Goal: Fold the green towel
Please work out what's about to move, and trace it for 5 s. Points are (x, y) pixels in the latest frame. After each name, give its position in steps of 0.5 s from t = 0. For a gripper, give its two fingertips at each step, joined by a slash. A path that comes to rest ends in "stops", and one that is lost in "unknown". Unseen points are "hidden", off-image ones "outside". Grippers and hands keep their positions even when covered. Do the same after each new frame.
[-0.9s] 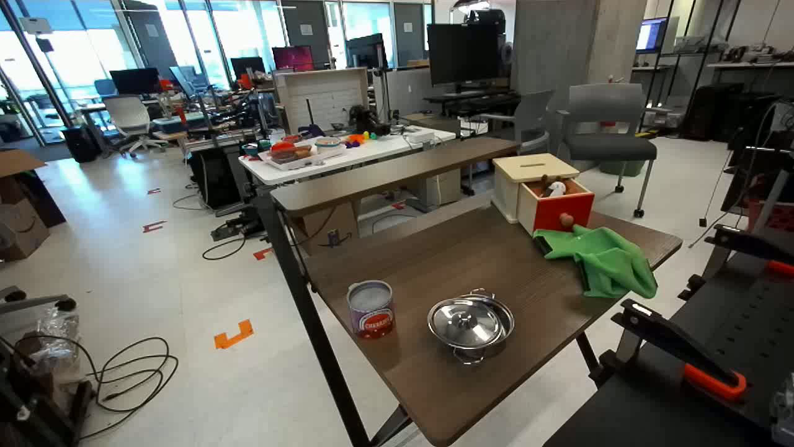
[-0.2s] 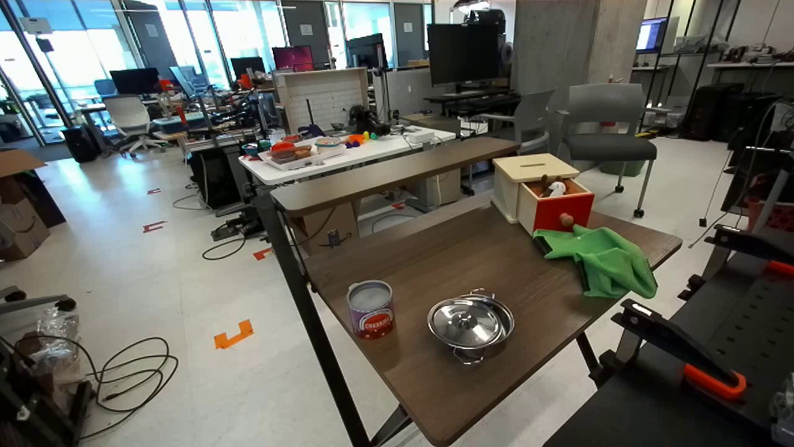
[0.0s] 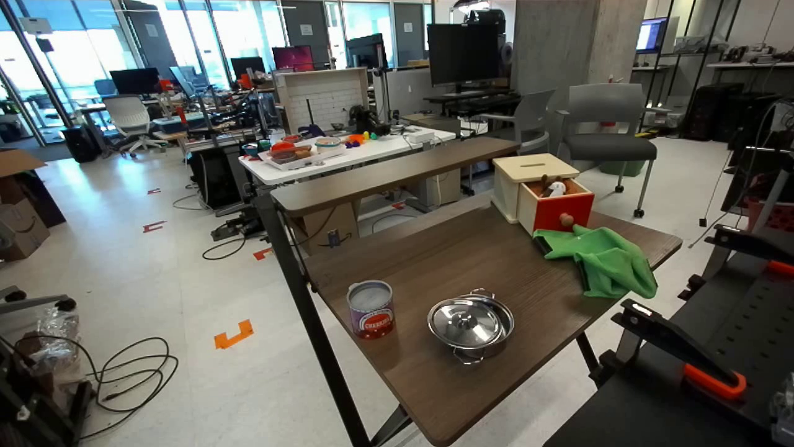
gripper: outside outside (737, 107)/(682, 100) (704, 161)/(654, 161) (671, 179)/(626, 179) (659, 207)/(617, 208) (662, 235)/(619, 237) (651, 244)/(628, 246) (641, 245)/(609, 247) (640, 245)/(599, 247) (641, 244)/(599, 243)

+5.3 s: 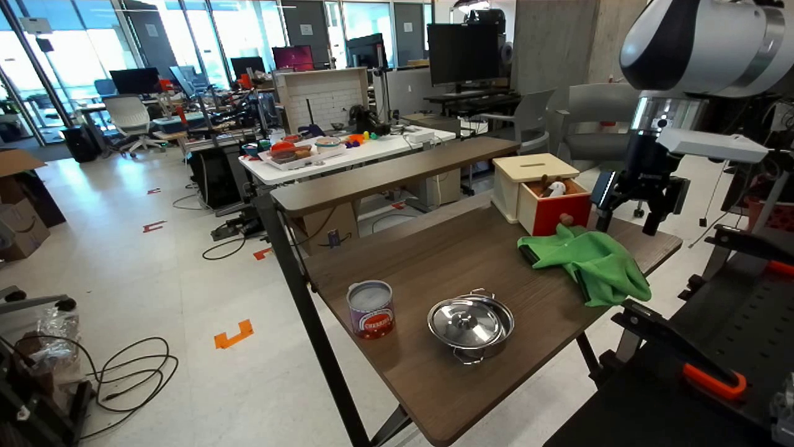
green towel: (591, 263) (591, 263) (591, 263) (591, 263) (592, 263) (592, 261) (591, 257) (582, 253) (576, 269) (563, 287) (553, 288)
gripper: (647, 235)/(604, 232) (650, 230)/(606, 226) (638, 234)/(595, 230) (627, 248)/(595, 246) (607, 248)/(600, 248) (603, 246)/(602, 246) (604, 223)/(603, 223) (587, 198)/(586, 198) (571, 233)/(569, 233) (533, 273)/(532, 273) (521, 279)/(508, 281)

